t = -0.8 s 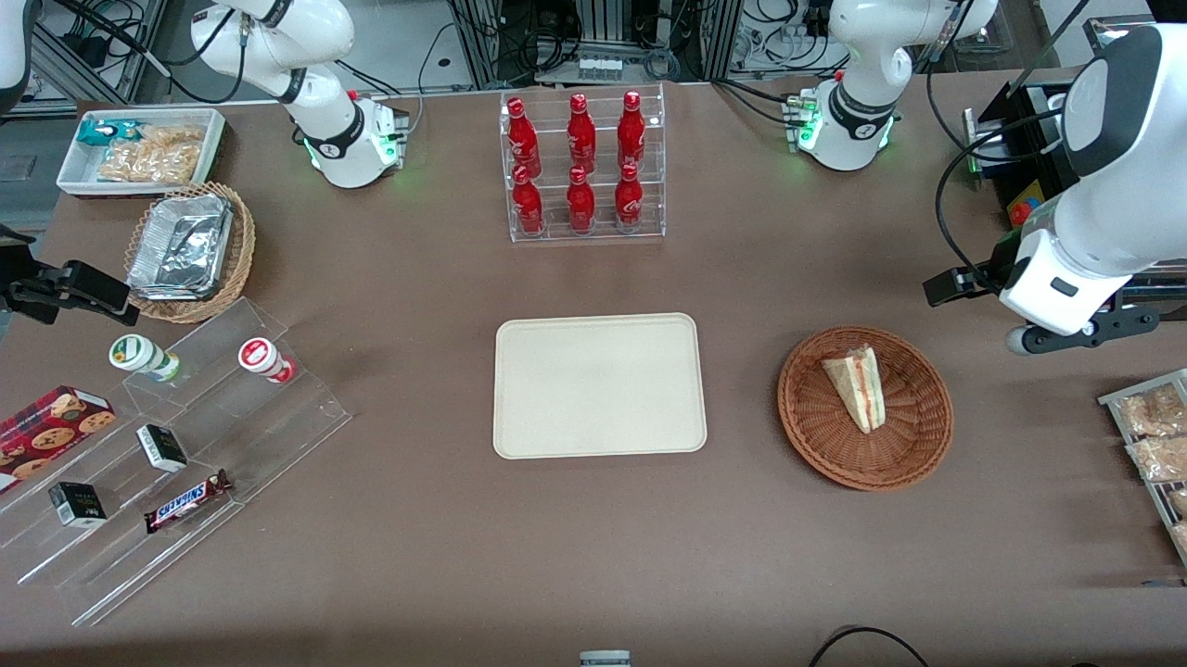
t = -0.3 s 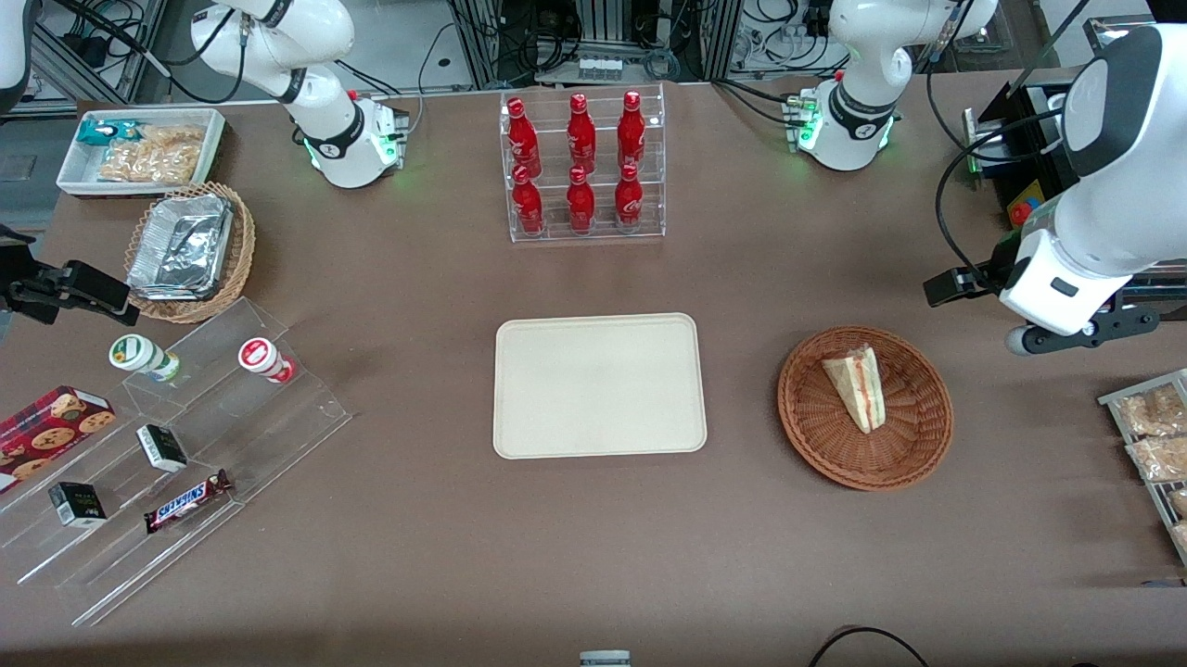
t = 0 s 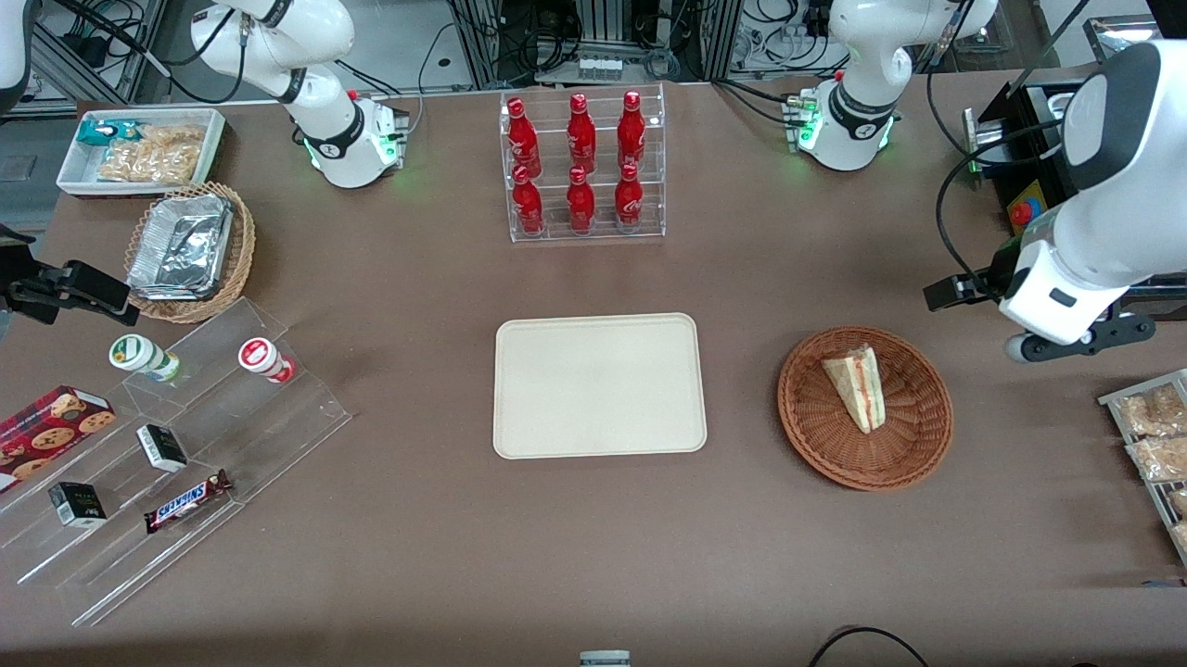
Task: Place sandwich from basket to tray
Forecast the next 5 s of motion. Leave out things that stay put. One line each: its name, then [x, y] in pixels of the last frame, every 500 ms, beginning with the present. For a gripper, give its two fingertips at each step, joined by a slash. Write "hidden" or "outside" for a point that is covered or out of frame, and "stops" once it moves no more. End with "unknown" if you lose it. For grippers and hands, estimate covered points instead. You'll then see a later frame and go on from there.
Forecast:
wrapped triangular sandwich: [857, 387] [857, 387] [857, 387] [857, 387] [857, 387] [858, 388] [815, 406] [708, 400] [625, 394] stops
gripper: [933, 304]/[1002, 289] [924, 313]/[990, 297] [889, 368]/[945, 347] [849, 395]/[896, 373] [840, 379]/[884, 356] [844, 376]/[866, 364] [826, 393]/[836, 389] [678, 375]/[689, 373] [619, 374]/[632, 372] [602, 378]/[643, 373] [635, 410]/[688, 400]

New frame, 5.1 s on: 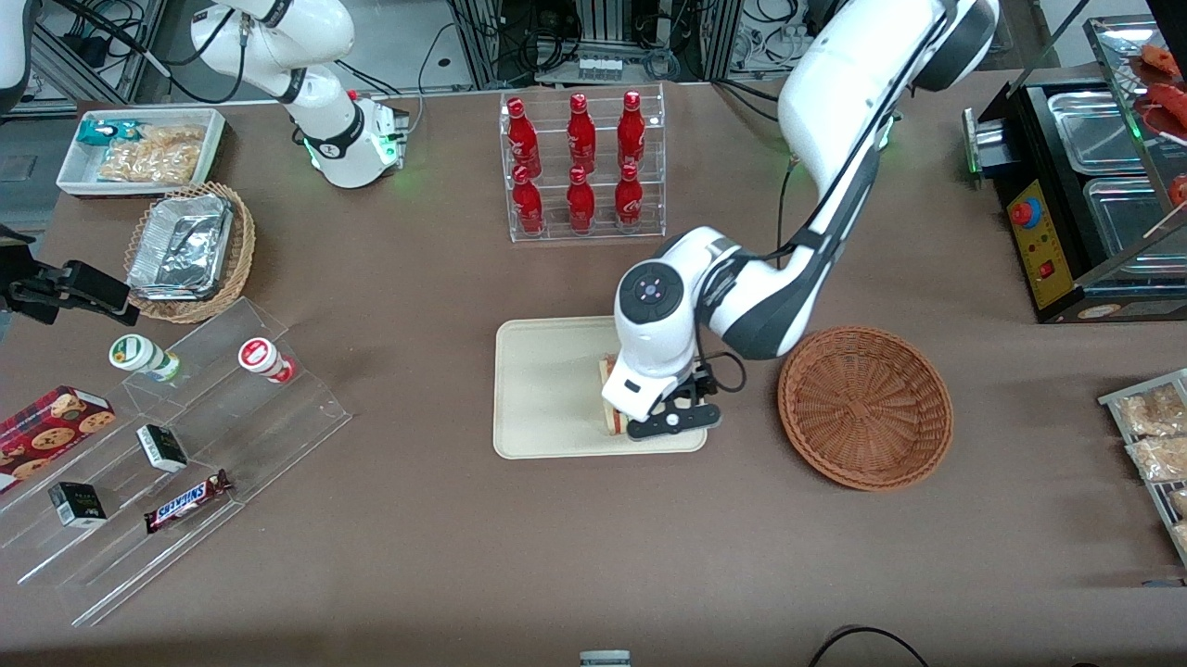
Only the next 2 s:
gripper: [641, 412]/[694, 401] [755, 412]/[816, 389] [920, 336]/[991, 325] [975, 257]/[1050, 244] [971, 262]/[1043, 249]

